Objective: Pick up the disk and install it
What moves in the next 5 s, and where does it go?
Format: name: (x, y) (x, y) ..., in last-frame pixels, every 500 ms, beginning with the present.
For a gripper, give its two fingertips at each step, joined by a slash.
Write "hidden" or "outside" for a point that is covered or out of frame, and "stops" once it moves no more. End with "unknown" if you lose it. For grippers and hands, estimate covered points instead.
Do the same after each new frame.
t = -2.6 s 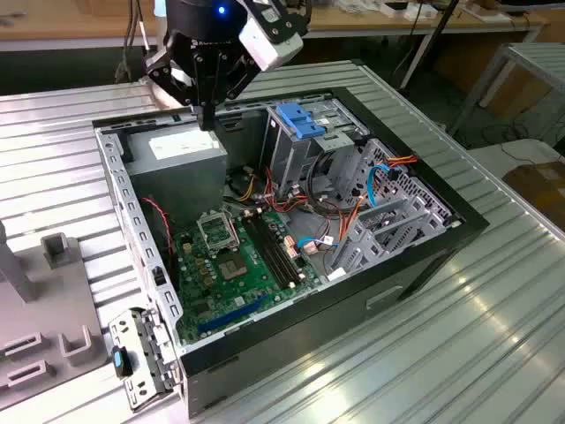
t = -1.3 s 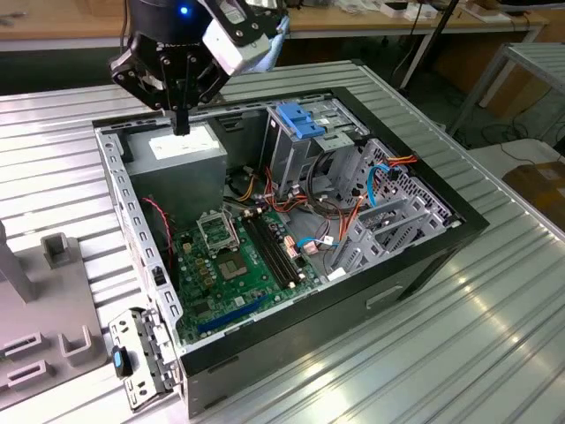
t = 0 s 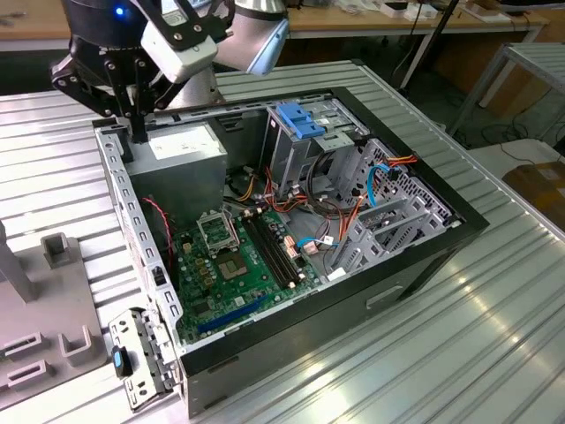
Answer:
gripper: (139, 140)/(139, 140) (120, 143)/(119, 144) (79, 151)/(78, 151) (54, 156)/(53, 156) (20, 163)/(19, 163) outside outside outside outside outside outside

